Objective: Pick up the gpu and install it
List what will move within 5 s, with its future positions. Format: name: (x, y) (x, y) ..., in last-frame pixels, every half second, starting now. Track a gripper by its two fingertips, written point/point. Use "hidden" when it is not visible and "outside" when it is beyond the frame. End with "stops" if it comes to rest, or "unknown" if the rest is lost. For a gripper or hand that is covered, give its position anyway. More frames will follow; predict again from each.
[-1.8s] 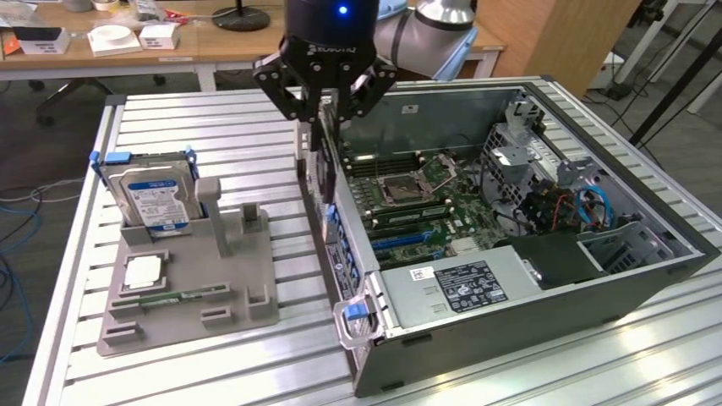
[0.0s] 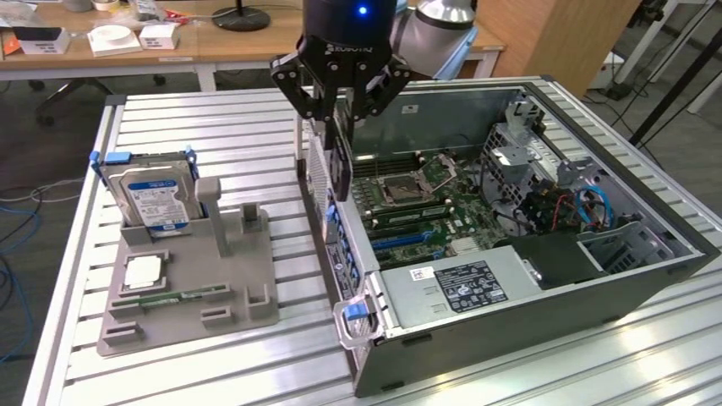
graphics card: (336, 156) (344, 155) (351, 154) (359, 153) (367, 152) (373, 152) (379, 151) (385, 150) (392, 149) (399, 148) (406, 147)
gripper: (344, 145)/(329, 146) (350, 145)/(336, 146) (358, 144)/(343, 145) (366, 143)/(351, 144) (372, 142)/(358, 143) (378, 142)/(363, 143) (383, 141)/(369, 142) (390, 141)/(376, 141) (397, 140)/(383, 141) (404, 139)/(391, 140) (410, 139)/(397, 139)

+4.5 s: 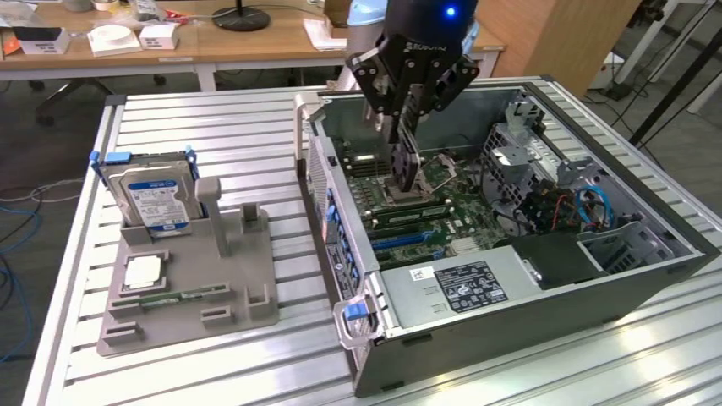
graphics card: (399, 148) (406, 147) (412, 146) (418, 146) (424, 145) (431, 144) (437, 142) (444, 141) (450, 140) (455, 139) (459, 139)
gripper: (404, 139)/(391, 140) (410, 139)/(397, 139) (416, 138)/(403, 139) (423, 137)/(410, 138) (428, 137)/(415, 137) (435, 136)/(422, 137) (442, 135)/(429, 136) (449, 135)/(436, 135) (455, 134)/(443, 135) (462, 133)/(450, 134) (466, 133)/(454, 133)

